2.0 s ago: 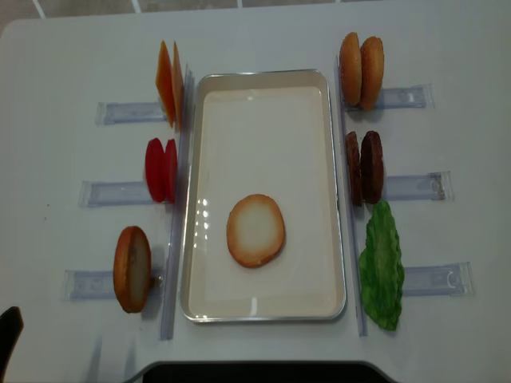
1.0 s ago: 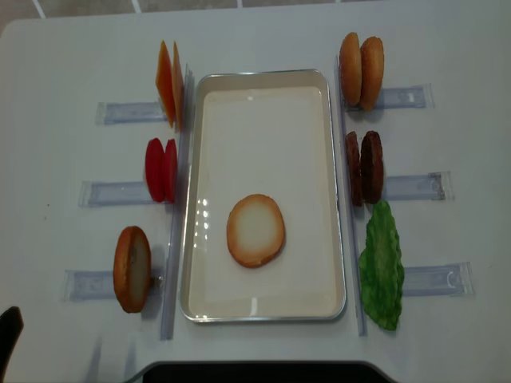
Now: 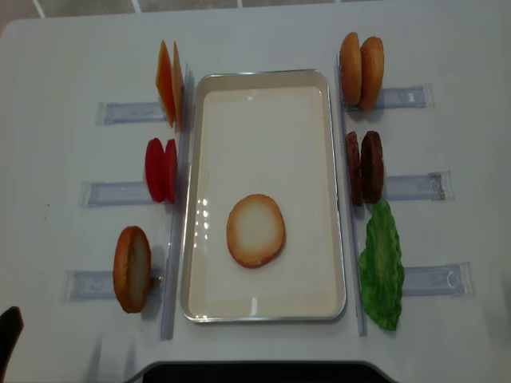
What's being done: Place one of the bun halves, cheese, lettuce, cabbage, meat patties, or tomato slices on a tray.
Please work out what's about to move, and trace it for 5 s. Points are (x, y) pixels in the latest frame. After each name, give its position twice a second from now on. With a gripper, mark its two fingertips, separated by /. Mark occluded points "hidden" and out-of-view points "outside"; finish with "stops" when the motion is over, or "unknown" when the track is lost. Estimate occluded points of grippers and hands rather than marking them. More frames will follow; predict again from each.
right gripper: outside outside outside (422, 245)/(459, 264) (375, 248)/(413, 271) (349, 235)/(386, 256) (343, 234)/(380, 253) (342, 235)/(379, 254) (344, 237)/(383, 255) (347, 236)/(376, 248) (347, 234)/(357, 238)

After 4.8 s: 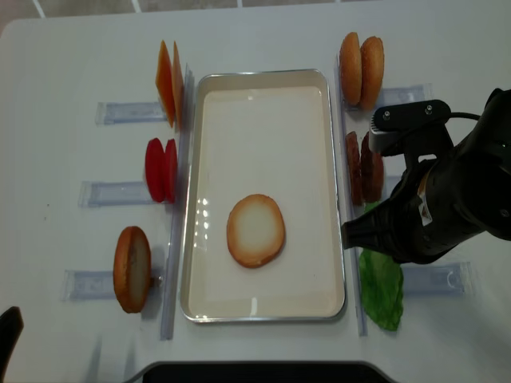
green lettuce leaf: (379, 257) (369, 248) (350, 241) (301, 238) (251, 234) (242, 236) (240, 238) (236, 243) (233, 234) (240, 216) (244, 214)
right gripper: (351, 237)/(362, 241) (340, 228)/(350, 232) (323, 221)/(333, 226) (290, 220)/(297, 226) (257, 218)/(261, 226) (251, 219)/(255, 227) (250, 221)/(254, 229) (244, 225)/(248, 233) (241, 215)/(245, 223) (248, 198)/(252, 206) (253, 197)/(257, 205)

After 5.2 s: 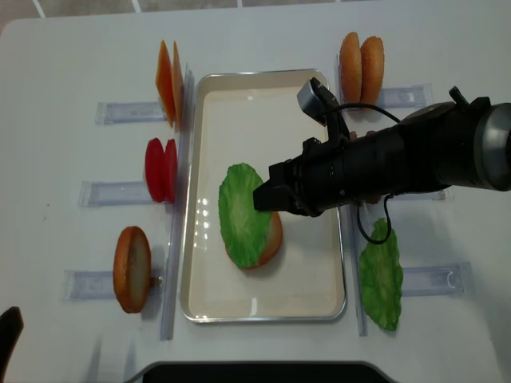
green lettuce leaf: (244, 215) (245, 211) (245, 213) (246, 220) (246, 222) (245, 224) (244, 225) (239, 231) (237, 232) stops
right gripper: (255, 198)/(259, 206) (254, 195)/(258, 203) (255, 196)/(259, 204) (257, 204)/(261, 212) (258, 205)/(262, 213) (256, 206)/(260, 214) (254, 208)/(258, 216) (248, 215)/(252, 223) (245, 217)/(249, 225) stops

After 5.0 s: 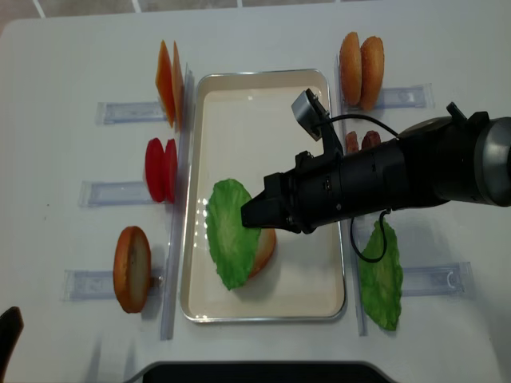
green lettuce leaf: (233, 232) (231, 239) (228, 238) (232, 235) (233, 233) (235, 233) (238, 233) (241, 233) stops
right gripper: (242, 215)/(246, 223) (238, 222)/(242, 230) (235, 219)/(239, 227) (239, 216)/(243, 224) (240, 214)/(244, 222) (241, 213)/(253, 223) (241, 212)/(264, 224) (242, 207)/(273, 222) (246, 196)/(279, 212) (254, 188)/(291, 206) (327, 167)/(365, 190)

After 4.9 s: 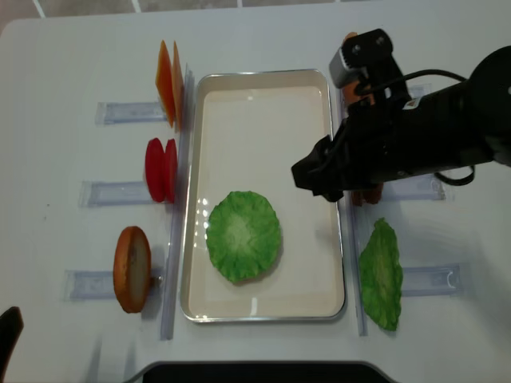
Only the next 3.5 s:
right gripper: (293, 175)/(332, 197) (427, 144)/(465, 170) outside outside outside outside outside outside

